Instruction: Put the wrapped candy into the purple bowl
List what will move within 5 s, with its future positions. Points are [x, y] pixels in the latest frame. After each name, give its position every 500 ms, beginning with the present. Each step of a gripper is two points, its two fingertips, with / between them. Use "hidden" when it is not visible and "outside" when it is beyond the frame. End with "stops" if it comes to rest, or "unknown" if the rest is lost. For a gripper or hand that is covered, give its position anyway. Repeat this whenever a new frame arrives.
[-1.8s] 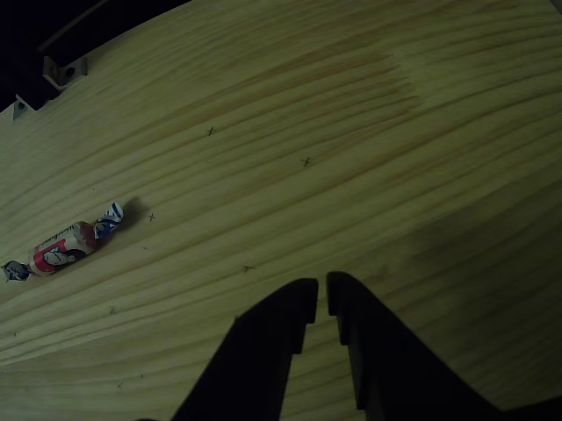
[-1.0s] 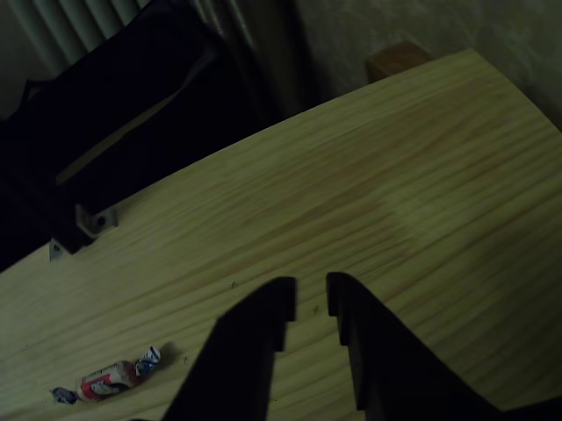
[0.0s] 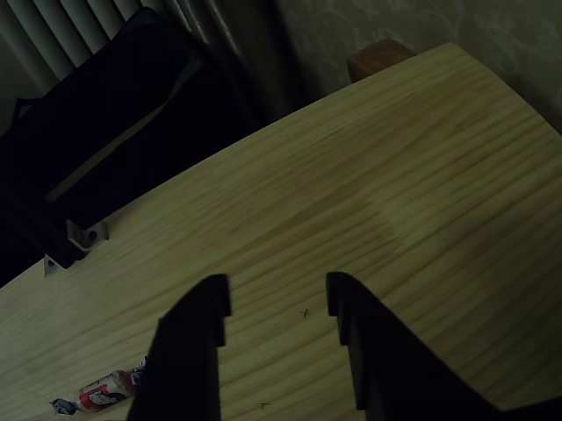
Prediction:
White Rabbit wrapped candy: [106, 390] [103, 357] [72, 262] [132, 249] [218, 249] [306, 247] [308, 232] [272, 247] [283, 255] [301, 263] [301, 263]
black robot gripper: [220, 277]/[335, 275] [306, 281]/[335, 275] [307, 281]/[335, 275] [307, 281]/[335, 275] [304, 280]/[335, 275] [293, 279]/[335, 275] [268, 278]/[335, 275] [232, 276]/[335, 275] [219, 276]/[335, 275] [271, 278]/[335, 275] [271, 278]/[335, 275]

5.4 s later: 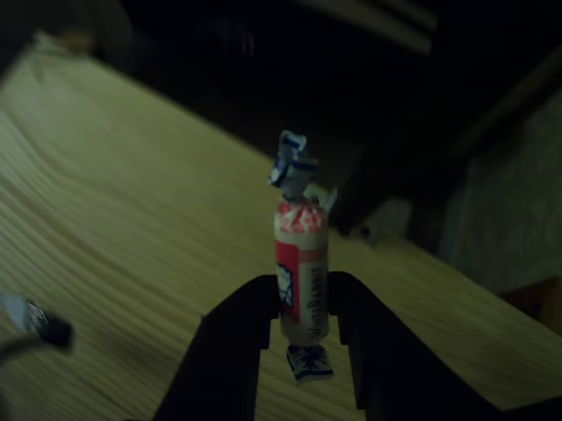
White Rabbit wrapped candy: [301, 263] [301, 263] [301, 263] [301, 263] [301, 263] [271, 244] hidden hidden hidden hidden hidden
black robot gripper: [271, 278]/[335, 275] [271, 278]/[335, 275] [271, 278]/[335, 275] [271, 278]/[335, 275] [271, 278]/[335, 275] [256, 277]/[335, 275] [259, 278]/[335, 275] [280, 279]/[335, 275] [301, 281]/[335, 275] [309, 282]/[335, 275] [309, 282]/[335, 275]

